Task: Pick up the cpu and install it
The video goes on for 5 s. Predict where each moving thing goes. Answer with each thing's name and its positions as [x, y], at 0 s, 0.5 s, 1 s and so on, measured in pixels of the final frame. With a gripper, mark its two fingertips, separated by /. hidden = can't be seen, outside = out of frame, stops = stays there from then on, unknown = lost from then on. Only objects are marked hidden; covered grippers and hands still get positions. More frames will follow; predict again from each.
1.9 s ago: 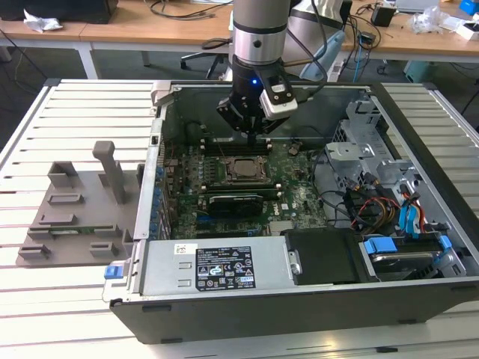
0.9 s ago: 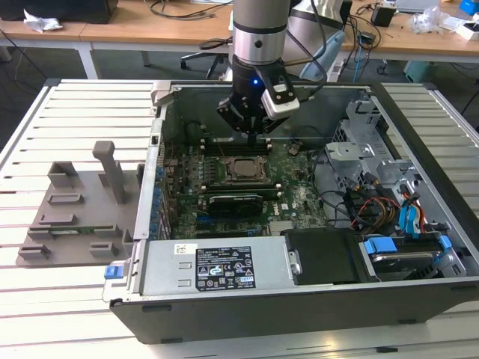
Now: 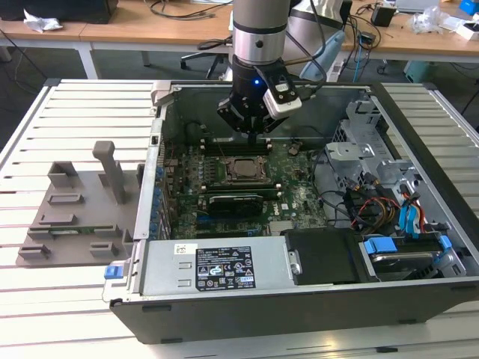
gripper: [251, 148]/[251, 148] [251, 147]/[251, 147] [251, 146]/[251, 146] [251, 145]/[251, 145] [248, 145]/[247, 145] [241, 145]/[241, 145] [238, 145]/[238, 145] [236, 145]/[236, 146] [234, 146]/[233, 146] stops

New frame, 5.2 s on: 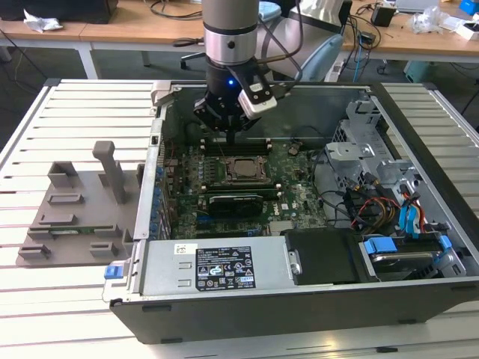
gripper: [230, 146]/[230, 146] [229, 146]/[229, 146] [227, 146]/[227, 146] [224, 146]/[224, 146] [220, 146]/[220, 146] [217, 146]/[217, 146] [211, 146]/[211, 146] [208, 144]/[208, 144] [207, 140]/[207, 140] [208, 138]/[208, 138] [213, 138]/[213, 138]

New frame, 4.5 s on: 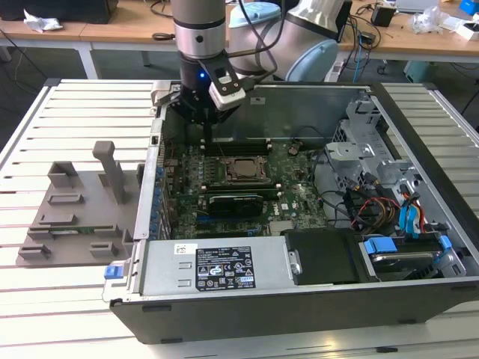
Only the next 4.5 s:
metal CPU socket lever: [219, 145] [220, 144] [223, 144] [224, 144] [225, 144] [226, 144] [232, 146] [241, 150] stops
gripper: [208, 138]/[208, 138] [213, 138]/[213, 138] [218, 138]/[218, 138] [220, 138]/[219, 138] [220, 138]/[220, 138] [221, 138]/[221, 138] [223, 138]/[223, 138] [225, 138]/[225, 138] stops

